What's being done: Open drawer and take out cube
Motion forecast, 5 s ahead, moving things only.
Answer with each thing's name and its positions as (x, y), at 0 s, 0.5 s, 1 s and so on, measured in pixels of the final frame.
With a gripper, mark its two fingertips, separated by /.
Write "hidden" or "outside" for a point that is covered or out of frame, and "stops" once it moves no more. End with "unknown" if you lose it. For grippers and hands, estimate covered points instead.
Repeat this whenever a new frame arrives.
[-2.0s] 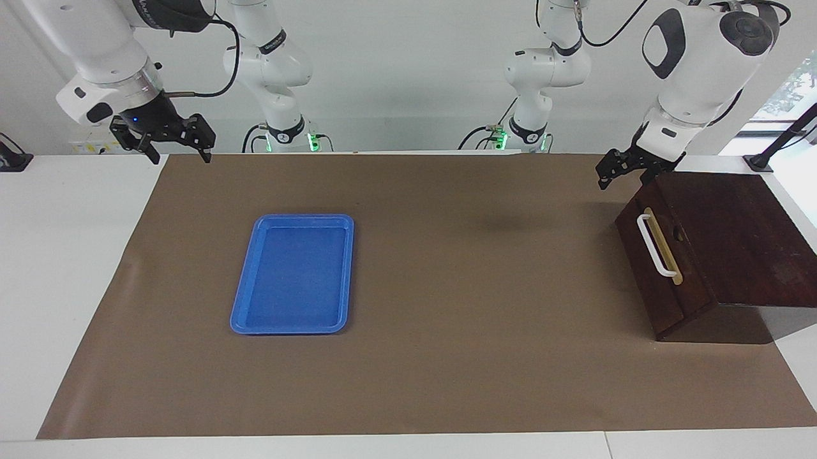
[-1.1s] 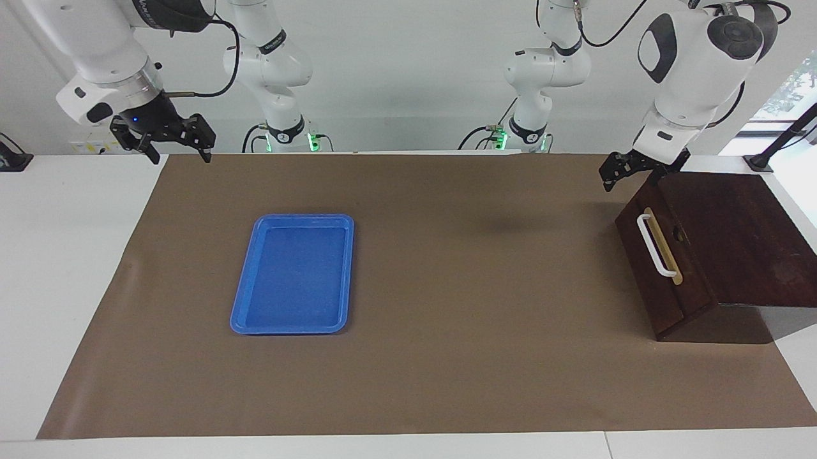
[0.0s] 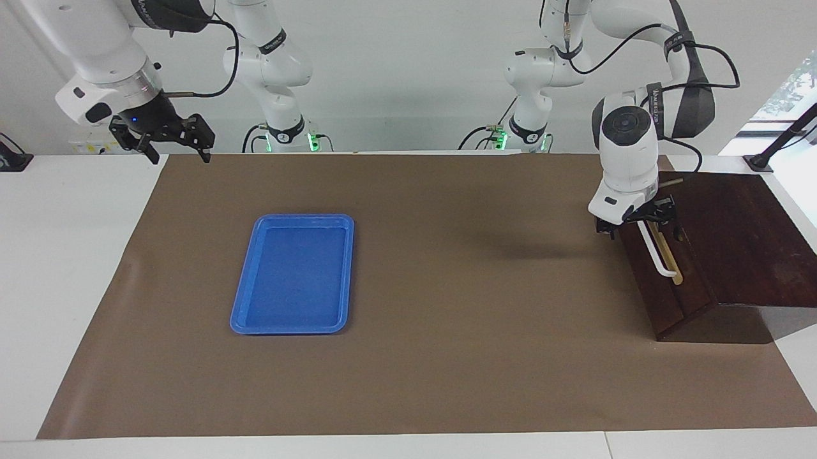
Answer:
wooden drawer with white handle: (702, 250) (702, 250) (702, 250) (702, 250) (702, 250) (691, 250) (670, 250) (654, 250) (650, 250) (644, 250) (643, 250)
yellow cube: hidden hidden hidden hidden hidden (679, 240) (658, 240) (643, 240) (638, 240) (633, 240) (632, 240)
robot's left gripper: (614, 238)/(657, 231) (613, 248)/(656, 242) (617, 252)/(658, 246) (617, 257)/(658, 250) (616, 257)/(657, 251) (606, 258)/(647, 252) (584, 255)/(624, 250) (567, 251)/(607, 247) (564, 250)/(603, 246) (559, 250)/(598, 246) (553, 248)/(592, 245)

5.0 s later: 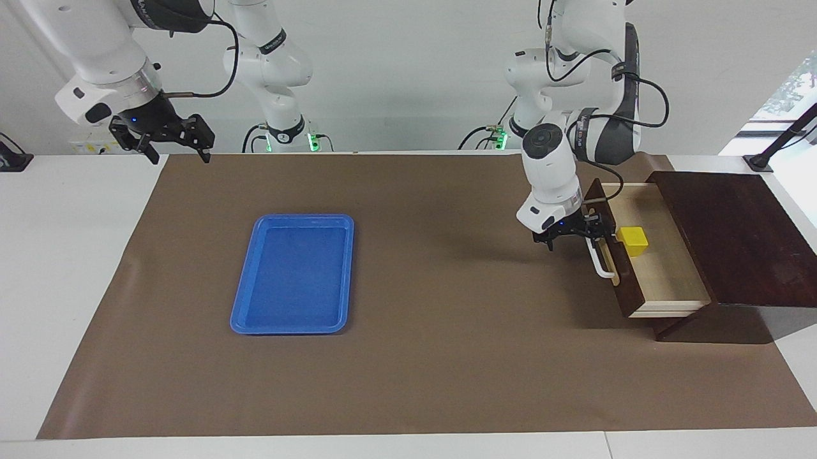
robot's left gripper: (552, 248)/(592, 245) (550, 241)/(591, 236) (625, 221)/(659, 202) (689, 227)/(687, 195) (676, 233)/(662, 200) (667, 242)/(652, 210) (655, 250)/(640, 219) (647, 251)/(634, 219) (643, 251)/(631, 223) (640, 248)/(633, 230) (667, 241)/(657, 222)
robot's right gripper: (158, 160)/(205, 159) (158, 160)/(205, 159) (158, 160)/(205, 159) (158, 160)/(205, 159) (158, 160)/(205, 159) (158, 160)/(205, 159) (158, 160)/(205, 159) (158, 160)/(205, 159) (158, 161)/(206, 160) (164, 161)/(210, 161) (235, 156)/(270, 166)

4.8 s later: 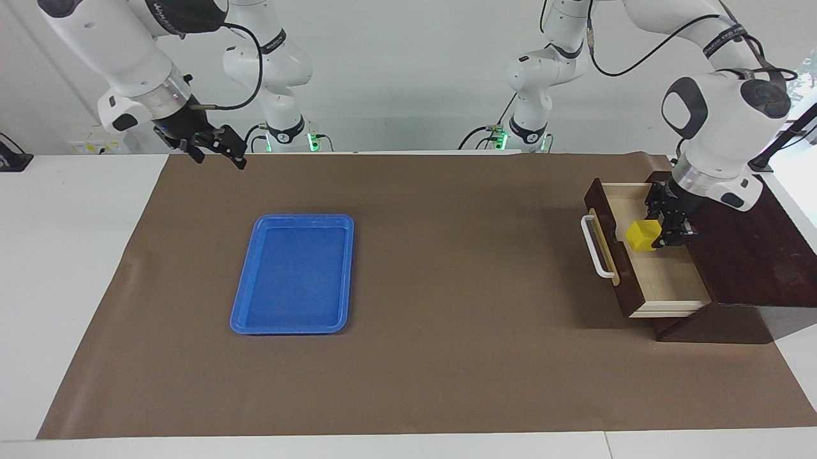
yellow cube: (643, 235) (616, 226) (569, 217) (512, 208) (493, 205) stops
robot's left gripper: (653, 246)/(644, 228) (642, 235)/(633, 215) (559, 223)/(550, 204) (514, 216)/(506, 196) (507, 216)/(500, 196) stops
robot's right gripper: (200, 160)/(239, 165) (287, 151)/(314, 168) (364, 171)/(381, 196) (417, 195)/(428, 223) (444, 202)/(454, 232) (469, 204)/(476, 236) (477, 201)/(485, 232) (483, 190)/(493, 220) (476, 196)/(484, 226) stops

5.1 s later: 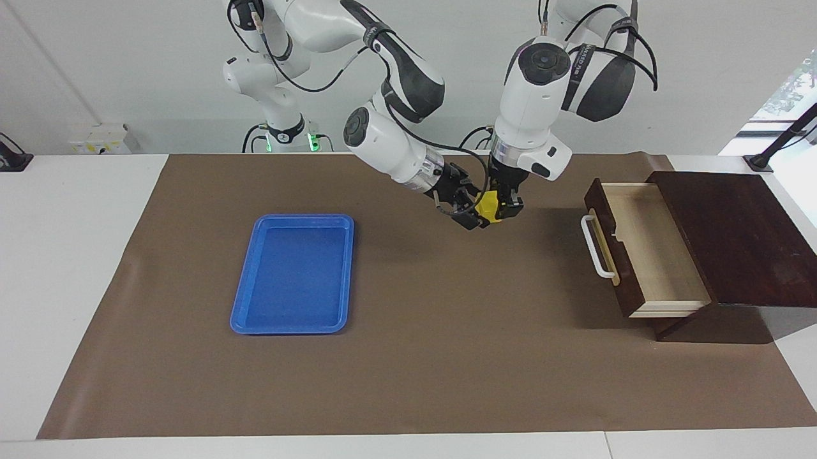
wooden drawer with white handle: (643, 250) (643, 250) (643, 250) (643, 250) (643, 250) (643, 250) (644, 250) (646, 250) (668, 250) (693, 250) (702, 250)
yellow cube: (488, 205) (485, 204) (485, 204) (485, 204) (476, 213) (435, 239) (366, 270) (312, 284) (311, 283) (319, 279) (322, 280)
robot's left gripper: (501, 217)/(494, 198) (499, 216)/(493, 197) (499, 216)/(493, 197) (499, 216)/(493, 197) (504, 223)/(492, 191) (507, 225)/(496, 192) (556, 250)/(548, 217) (604, 249)/(598, 217) (629, 249)/(622, 217) (671, 250)/(659, 219) (679, 248)/(667, 218)
robot's right gripper: (479, 196)/(486, 225) (482, 205)/(486, 223) (482, 205)/(486, 223) (482, 205)/(487, 223) (485, 202)/(490, 220) (424, 241)/(423, 262) (358, 278)/(353, 300) (306, 283)/(303, 304) (314, 276)/(314, 296) (319, 277)/(318, 296) (321, 278)/(320, 297)

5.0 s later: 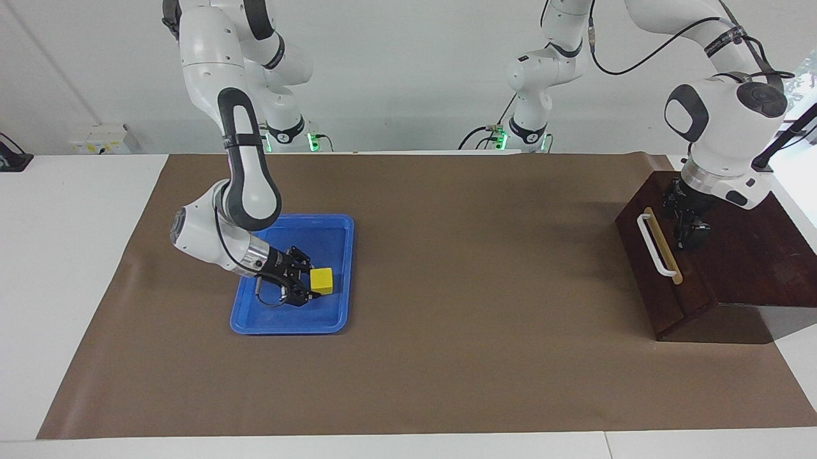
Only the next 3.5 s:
robot's left gripper: (679, 248)/(667, 218) (682, 245)/(670, 215) (672, 216)/(682, 190) (640, 200)/(670, 184) (615, 195)/(650, 184) (615, 173)/(654, 167) (614, 175)/(654, 170) (608, 174)/(650, 172)
robot's right gripper: (321, 278)/(320, 297) (321, 276)/(320, 298) (319, 271)/(317, 302) (303, 251)/(305, 282) (231, 198)/(256, 216) (174, 169)/(221, 165) (164, 165)/(211, 161) (157, 160)/(204, 157)

